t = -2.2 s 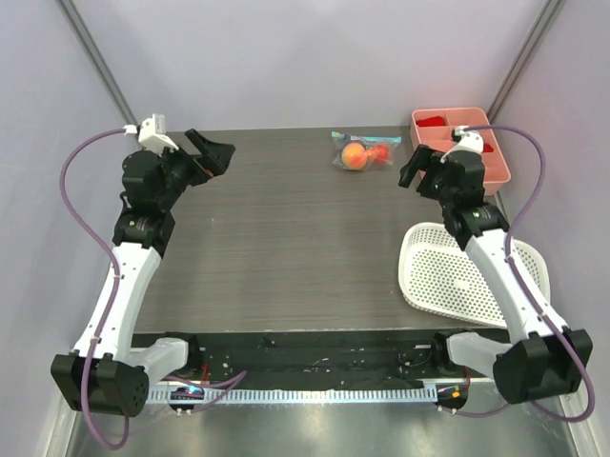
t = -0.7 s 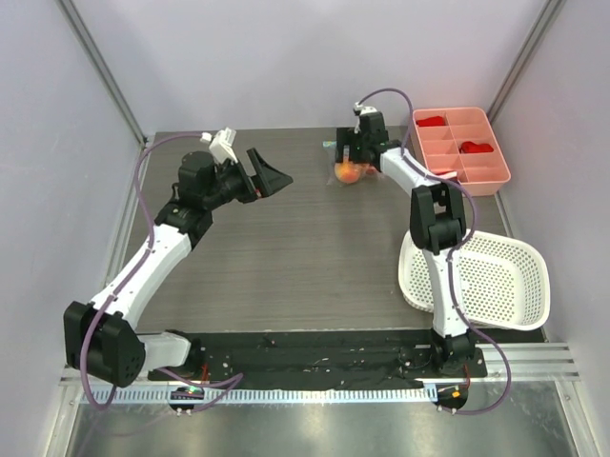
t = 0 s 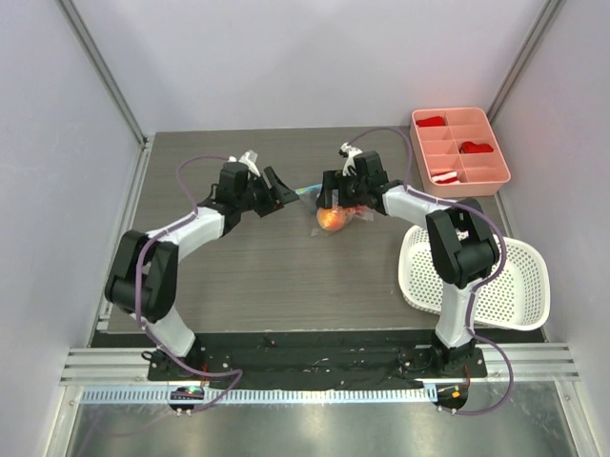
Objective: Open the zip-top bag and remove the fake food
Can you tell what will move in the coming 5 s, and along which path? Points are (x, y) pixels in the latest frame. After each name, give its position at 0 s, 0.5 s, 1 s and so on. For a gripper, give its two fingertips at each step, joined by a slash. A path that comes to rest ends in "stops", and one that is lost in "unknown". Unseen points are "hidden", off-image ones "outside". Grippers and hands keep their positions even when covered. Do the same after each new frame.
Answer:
clear zip-top bag: (335, 207) (335, 207) (335, 208) (335, 208) (335, 208) (335, 208) (337, 208) (332, 195) (333, 194) (335, 200) (334, 201)
orange fake peach: (331, 217) (331, 219) (331, 219) (331, 219) (331, 219) (331, 219) (332, 220) (326, 207) (326, 204) (330, 207) (330, 208)
red fake fruit: (358, 206) (358, 206) (358, 206) (358, 206) (358, 206) (358, 206) (359, 206) (350, 187) hidden hidden hidden
dark fake grapes: (319, 203) (319, 204) (319, 204) (319, 204) (319, 205) (319, 205) (321, 205) (320, 189) (325, 188) hidden hidden
robot's left gripper: (284, 204)/(297, 196) (288, 192)/(292, 188) (294, 192)/(296, 189) (298, 191)/(299, 190) (297, 200)/(301, 195) (296, 200)/(299, 197) (300, 194)/(300, 194) (300, 175)/(300, 175) (317, 179)/(317, 179) (318, 193)/(318, 193) (326, 198)/(326, 198)
robot's right gripper: (317, 204)/(340, 201) (316, 205)/(339, 202) (317, 205)/(339, 202) (317, 204)/(339, 202) (317, 205)/(339, 202) (317, 205)/(339, 202) (318, 205)/(340, 202) (324, 198)/(348, 199) (331, 166)/(359, 176) (330, 177)/(343, 186) (328, 184)/(336, 189)

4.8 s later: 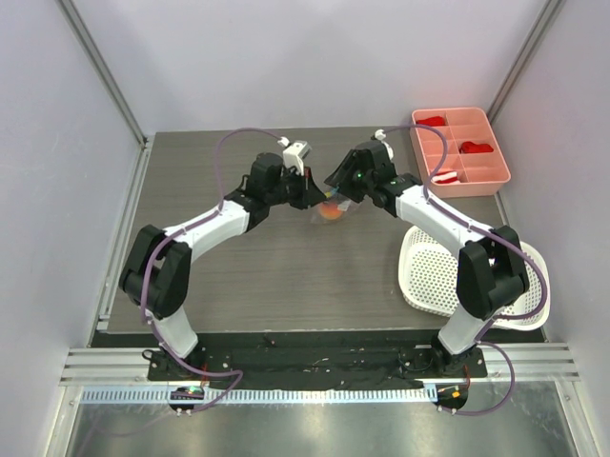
clear zip-top bag: (335, 202) (332, 201) (332, 200) (332, 199) (332, 198) (324, 189) (310, 196) (310, 202) (308, 201) (290, 220) (288, 220)
orange fake peach: (331, 208) (330, 208) (330, 208) (330, 208) (330, 208) (324, 211) (318, 215) hidden hidden (309, 217) (307, 217)
red fake fruit: hidden hidden hidden hidden hidden (320, 177) (302, 188) (302, 193) (303, 188) (288, 203) (286, 204)
dark fake grapes: hidden hidden hidden hidden hidden (320, 196) (310, 208) (309, 215) (309, 215) (291, 234) (291, 234)
robot's left gripper: (326, 197)/(326, 197) (321, 197)/(323, 198) (312, 202)/(321, 206) (319, 202)/(324, 205) (315, 200)/(324, 206) (295, 187)/(305, 187) (291, 184)/(307, 174) (293, 201)/(306, 193) (296, 195)/(297, 195) (288, 192)/(288, 192) (256, 240)/(266, 229)
robot's right gripper: (327, 182)/(339, 190) (329, 191)/(329, 191) (328, 192)/(328, 192) (328, 190)/(328, 190) (327, 191)/(327, 191) (316, 195)/(316, 195) (309, 217)/(309, 217) (314, 219)/(314, 219) (310, 221)/(324, 208) (320, 232)/(339, 218) (313, 217)/(332, 206)

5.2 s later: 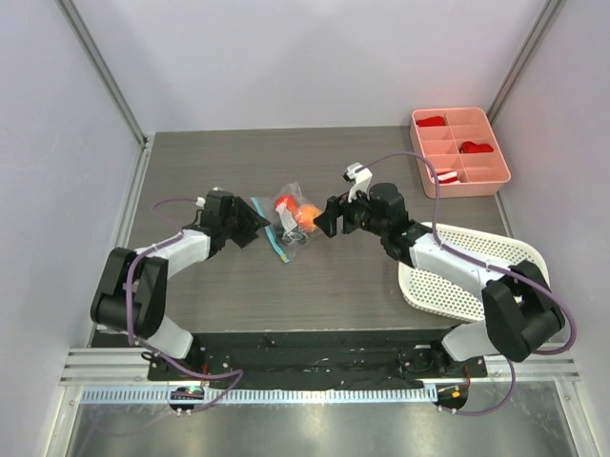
clear zip-top bag: (288, 220) (288, 220) (287, 219) (276, 215) (274, 213) (274, 213) (274, 214) (277, 215) (284, 221) (296, 234) (300, 234)
orange fake peach: (307, 217) (307, 217) (309, 222) (289, 226) (284, 225) (284, 225) (285, 225) (288, 227) (295, 236) (304, 249) (305, 243)
red fake fruit: (285, 204) (285, 204) (284, 203) (270, 203) (270, 202) (271, 201) (272, 200) (273, 201) (278, 210) (284, 228) (285, 227)
robot's left gripper: (259, 234)/(269, 222) (268, 222)/(271, 219) (268, 209)/(268, 209) (271, 210)/(271, 210) (267, 202)/(267, 202) (268, 201)/(268, 201) (271, 202)/(271, 202) (274, 204)/(274, 203) (271, 213)/(271, 208) (263, 206)/(272, 201) (284, 225)/(303, 206)
robot's right gripper: (314, 221)/(334, 209) (315, 221)/(335, 209) (299, 253)/(313, 232) (300, 252)/(310, 234) (303, 254)/(312, 239) (296, 259)/(303, 245) (291, 258)/(297, 247) (291, 254)/(298, 244) (296, 245)/(297, 245) (304, 230)/(304, 230) (313, 232)/(313, 232)

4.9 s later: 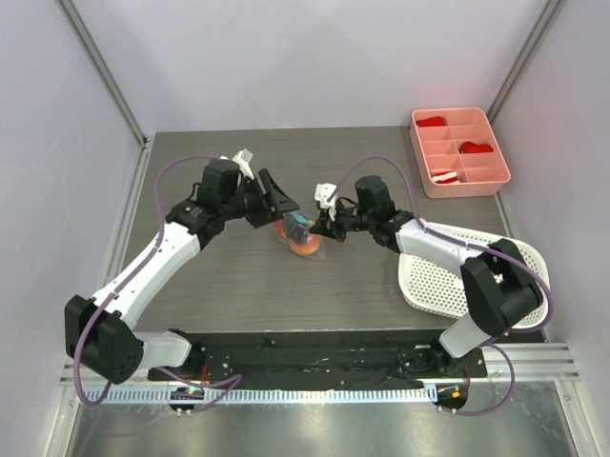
red fake fruit: (285, 227) hidden hidden hidden hidden (273, 228) (272, 233) (271, 237) (275, 241) stops
robot's left gripper: (285, 215)/(299, 206) (305, 236)/(318, 215) (307, 231)/(310, 224) (307, 227)/(307, 226) (296, 229)/(296, 228) (256, 225)/(256, 224) (245, 226)/(245, 226) (243, 227)/(244, 226) (228, 224)/(243, 201) (278, 231)/(291, 228) (281, 224)/(289, 226)
robot's right gripper: (310, 230)/(310, 230) (311, 228)/(311, 227) (306, 230)/(307, 230) (307, 232)/(308, 231) (310, 233)/(310, 233) (325, 220)/(326, 220) (328, 220)/(328, 220) (325, 223)/(325, 222) stops

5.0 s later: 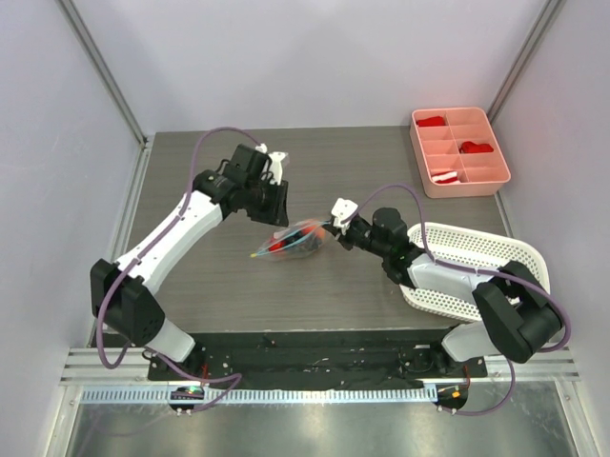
orange fake peach: (313, 234) (312, 233) (311, 233) (307, 229) (301, 222) (308, 221) (307, 220) (306, 222) (299, 224) (294, 224) (289, 223)
red fake fruit: (277, 244) (276, 244) (277, 244) (278, 246) (279, 251) (280, 249) (281, 252) (283, 257) (283, 260) (276, 259) (270, 258)
dark fake grapes: (302, 241) (302, 241) (301, 242) (299, 242) (304, 239) (310, 245) (311, 249) (312, 254) (311, 255) (306, 253) (304, 251)
robot's left gripper: (281, 222)/(289, 224) (284, 238)/(295, 242) (281, 237)/(292, 242) (292, 237)/(292, 237) (300, 236)/(300, 236) (303, 232)/(303, 232) (305, 239)/(305, 239) (307, 245)/(307, 245) (304, 251)/(304, 251) (299, 250)/(299, 250) (289, 245)/(289, 245)
robot's right gripper: (322, 224)/(323, 224) (322, 225)/(322, 225) (322, 225)/(322, 225) (316, 225)/(326, 212) (320, 204)/(348, 195) (315, 236)/(321, 233) (304, 251)/(326, 241) (308, 261)/(330, 251) (304, 263)/(322, 251) (309, 253)/(312, 250) (316, 259)/(320, 257)

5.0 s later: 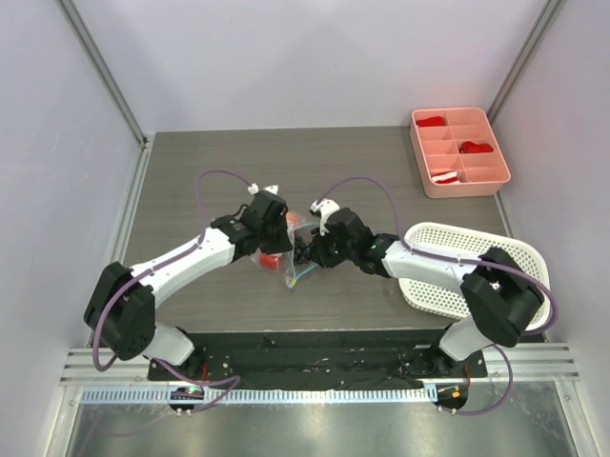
clear zip-top bag: (287, 249) (288, 246) (287, 246) (287, 245) (289, 244) (291, 244) (294, 243) (297, 245) (297, 250) (305, 255) (294, 250)
orange fake peach: (290, 223) (284, 223) (283, 223) (281, 223) (282, 226) (283, 228) (289, 233) (294, 234) (298, 233) (305, 240) (294, 234)
red fake fruit: (270, 258) (269, 257) (269, 257) (269, 258) (273, 260) (276, 262) (285, 266) (287, 267) (285, 267) (296, 269) (302, 264)
dark fake grapes: (303, 251) (339, 239) (407, 213) (432, 245) (417, 278) stops
robot's left gripper: (291, 246)/(291, 246) (286, 242)/(286, 242) (289, 242)/(289, 242) (292, 241)/(292, 241) (293, 241)/(293, 241) (294, 241)/(294, 241) (296, 239)/(296, 239) (296, 240)/(296, 240) (291, 241)/(291, 241) (309, 241)/(309, 241) (283, 254)/(284, 254)
robot's right gripper: (313, 257)/(317, 255) (329, 245)/(333, 243) (407, 223)/(412, 224) (438, 250)/(443, 253) (422, 253)/(452, 272) (354, 242)/(383, 239) (308, 247)/(315, 244) (297, 238)/(304, 236) (297, 246)/(304, 244) (301, 236)/(314, 233) (291, 247)/(315, 239)

